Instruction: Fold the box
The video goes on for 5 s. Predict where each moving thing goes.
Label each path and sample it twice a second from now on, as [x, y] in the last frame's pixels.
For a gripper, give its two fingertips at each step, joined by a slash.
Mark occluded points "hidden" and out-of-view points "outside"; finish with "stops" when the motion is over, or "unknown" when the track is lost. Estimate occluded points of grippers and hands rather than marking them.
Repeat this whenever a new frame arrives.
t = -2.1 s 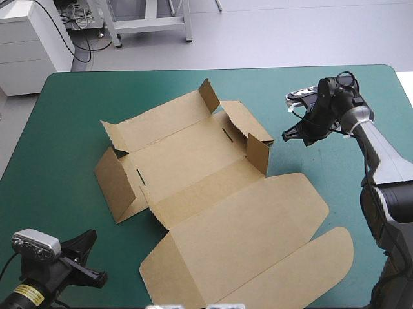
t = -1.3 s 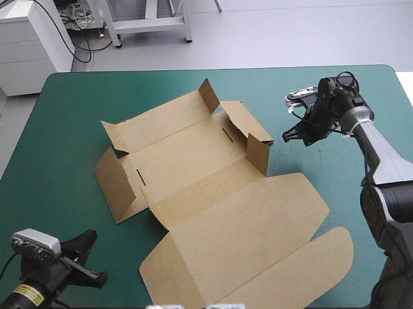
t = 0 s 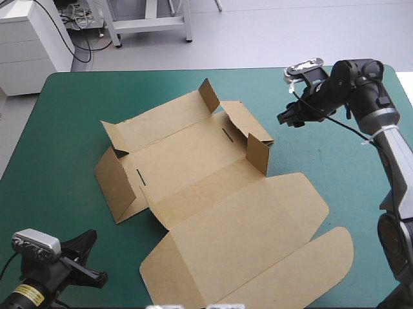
brown cardboard box: [221, 201] [221, 201] [221, 201] [221, 201] [222, 201] [224, 205] [210, 220] [212, 221] [214, 219] stops
right gripper: [288, 124]/[296, 126] [261, 132]/[271, 135] [252, 143]/[262, 143] [249, 154]/[259, 149] [254, 152]/[257, 149] [249, 152]/[252, 149] [219, 162]/[220, 158] [218, 162]/[219, 156] [211, 136]/[215, 129] [204, 111]/[210, 102] [269, 115]/[277, 105]

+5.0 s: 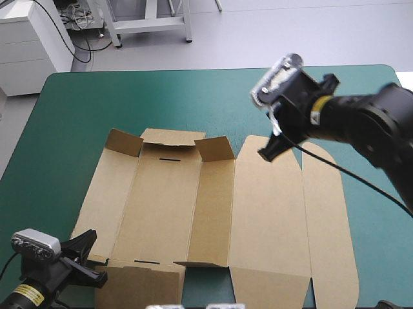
left gripper: [91, 230]/[96, 232] [88, 230]/[98, 233] [85, 229]/[111, 237] [115, 211]/[117, 212] [113, 187]/[106, 204] [87, 187]/[78, 193] [87, 198]/[79, 203] [97, 208]/[90, 214] [110, 207]/[107, 211] [114, 209]/[113, 211] [110, 193]/[107, 194]
right gripper: [268, 115]/[277, 105] [316, 212]/[319, 208] [324, 243]/[327, 239] [325, 245]/[328, 240] [324, 245]/[327, 241] stops

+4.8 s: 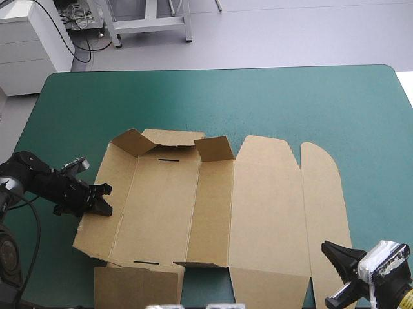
brown cardboard box: [217, 217] [206, 204] [209, 199] [224, 205] [218, 210] [204, 215] stops
left gripper: [112, 211]/[110, 213] [107, 170]/[104, 169] [130, 139]/[128, 136] [174, 127]/[173, 124] [186, 127]/[185, 124] [190, 137]/[190, 133] [187, 137]/[187, 133] stops
right gripper: [322, 246]/[325, 241] [322, 246]/[325, 241] [322, 246]/[325, 242] [321, 246]/[325, 242] [321, 246]/[325, 241] [321, 246]/[326, 241] [320, 248]/[330, 239] [321, 232]/[339, 222] [324, 208]/[351, 197] [313, 153]/[344, 146] [303, 89]/[330, 87]

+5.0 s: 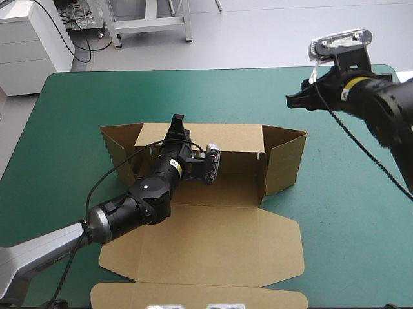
brown cardboard box: [203, 212] [203, 212] [203, 212] [203, 212] [201, 213] [199, 213] [200, 213] [201, 213] [202, 212] [207, 208] [216, 206]
left gripper: [186, 137]/[186, 133] [186, 137]/[186, 133] [186, 137]/[186, 133] [186, 137]/[186, 133] [186, 137]/[186, 133] [186, 137]/[186, 133] [186, 142]/[186, 134] [185, 147]/[187, 134] [185, 152]/[187, 135] [200, 166]/[206, 142] [200, 173]/[201, 152]
right gripper: [303, 84]/[329, 82] [284, 97]/[298, 96] [274, 110]/[284, 109] [274, 123]/[284, 124] [278, 152]/[286, 154] [266, 175]/[271, 178] [259, 175]/[270, 175] [253, 174]/[269, 171] [246, 173]/[268, 167] [249, 164]/[266, 160] [263, 158]/[271, 157]

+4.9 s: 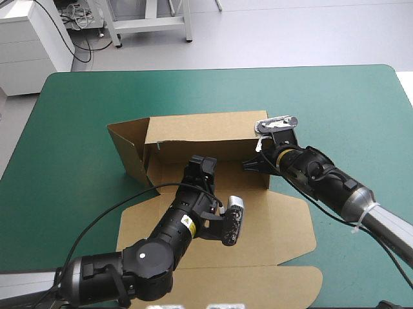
brown cardboard box: [213, 206] [226, 206] [237, 205] [238, 200] [238, 200] [238, 200] [238, 200] [238, 200] [239, 168] [245, 160] [250, 153]
left gripper: [207, 179]/[212, 160] [174, 151]/[160, 126] [142, 134]/[114, 108] [117, 175]/[101, 166] [94, 227]/[99, 230] [92, 231]/[96, 234] [90, 231]/[95, 234] [90, 231]/[95, 234] [92, 231]/[97, 234] [86, 221]/[106, 231] [83, 208]/[114, 224]
right gripper: [260, 160]/[268, 158] [275, 151]/[282, 151] [285, 142]/[291, 142] [277, 131]/[282, 131] [274, 125]/[282, 126] [273, 108]/[284, 110] [274, 112]/[288, 117] [279, 149]/[284, 149] [288, 119]/[293, 119] [299, 114]/[304, 114] [308, 111]/[313, 111]

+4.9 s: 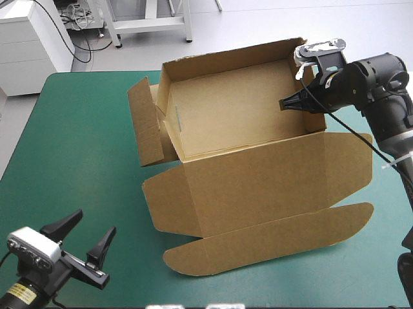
brown cardboard box: [250, 153] [250, 153] [251, 154] [251, 154] [250, 152] [255, 158] [259, 159] [248, 164] [240, 173] [232, 181] [224, 190]
left gripper: [81, 212]/[114, 229] [94, 184]/[115, 196] [108, 156]/[116, 163] [131, 138]/[132, 141] [159, 132]/[159, 135] [170, 119]/[171, 123] [173, 111]/[173, 116] [167, 106]/[169, 112] [163, 113]/[163, 118] [160, 122]/[158, 125] [156, 131]/[152, 132]
right gripper: [308, 111]/[313, 111] [308, 111]/[313, 111] [308, 111]/[313, 111] [308, 111]/[313, 111] [308, 110]/[314, 110] [305, 111]/[310, 111] [302, 110]/[307, 110] [291, 113]/[296, 113] [279, 120]/[284, 120] [268, 126]/[273, 126] [256, 133]/[261, 133]

